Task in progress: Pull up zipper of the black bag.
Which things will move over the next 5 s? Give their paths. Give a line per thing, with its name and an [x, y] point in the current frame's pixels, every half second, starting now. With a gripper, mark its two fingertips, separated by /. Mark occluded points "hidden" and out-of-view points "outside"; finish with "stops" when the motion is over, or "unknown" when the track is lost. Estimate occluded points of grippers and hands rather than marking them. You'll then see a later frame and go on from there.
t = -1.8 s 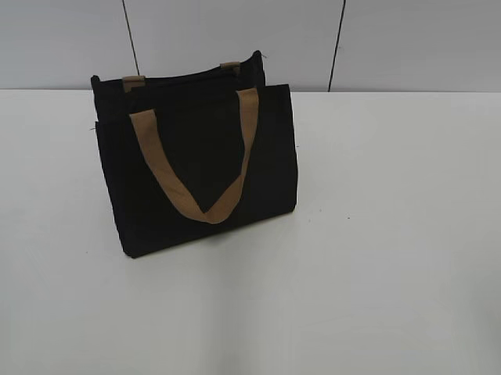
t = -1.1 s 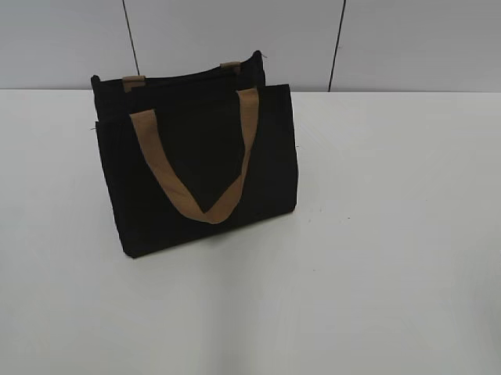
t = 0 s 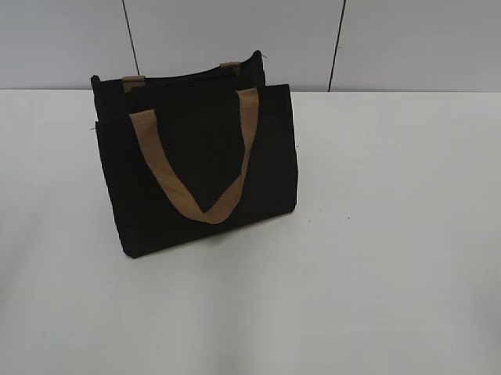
robot's left gripper: outside outside [62, 172]/[95, 183] [111, 180]/[130, 191] [125, 172]/[136, 180] [130, 159]/[131, 159] [82, 100]/[83, 101] [38, 55]/[40, 56] [39, 50]/[40, 51] [42, 46]/[44, 47] [43, 44]/[44, 46]

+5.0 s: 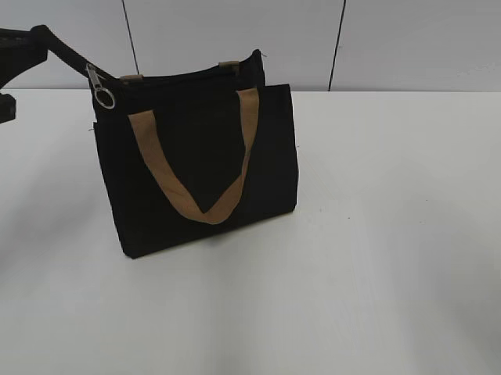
robot's left gripper: [43, 44]/[44, 46] [43, 44]/[44, 45] [43, 44]/[44, 45] [42, 43]/[43, 44] [41, 41]/[42, 42] [41, 41]/[42, 42] [41, 41]/[42, 42] [41, 41]/[42, 42] [29, 31]/[30, 32] [24, 27]/[25, 29] [23, 26]/[24, 27]
robot's right gripper: outside [328, 115]/[362, 86] [146, 105]/[179, 77] [84, 121]/[119, 94] [87, 104]/[111, 90] [88, 103]/[110, 91] [96, 108]/[106, 102] [98, 96]/[98, 96] [126, 80]/[126, 80] [154, 85]/[154, 85] [187, 94]/[187, 94]

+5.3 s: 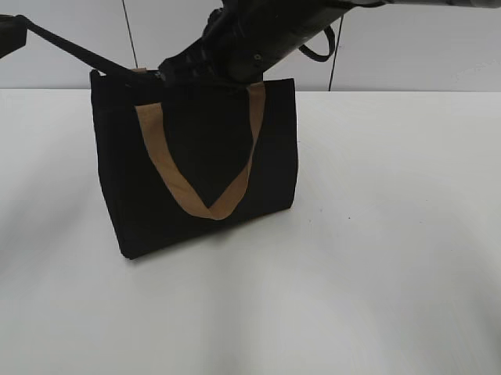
black tote bag with brown handles: [193, 152] [200, 145] [206, 144] [209, 142] [212, 142] [214, 142] [205, 151] stops
robot's left gripper: [19, 28]/[20, 29] [21, 26]/[23, 27] [21, 26]/[23, 27] [23, 25]/[25, 26] [24, 26]/[25, 27] [18, 27]/[19, 28] [19, 21]/[28, 27] outside/[26, 34] outside outside outside
robot's right gripper: [196, 91]/[196, 91] [239, 69]/[239, 69] [254, 72]/[254, 72] [264, 57]/[264, 57] [288, 53]/[288, 53] [301, 53]/[301, 53] [290, 48]/[307, 46] [287, 55]/[315, 47] [313, 69]/[341, 56] [338, 91]/[367, 79] [372, 102]/[405, 91]

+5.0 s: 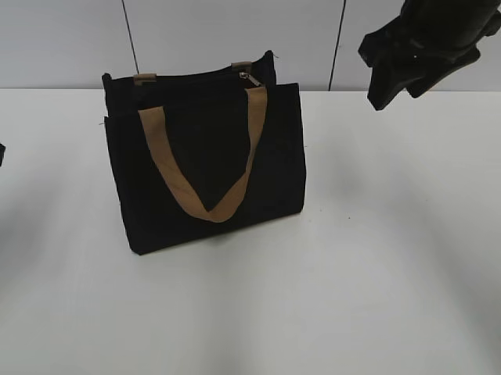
robot's left gripper: outside outside/[11, 159] outside outside outside stops
robot's right gripper: [375, 102]/[407, 91] [454, 94]/[492, 89] [496, 121]/outside outside outside stops

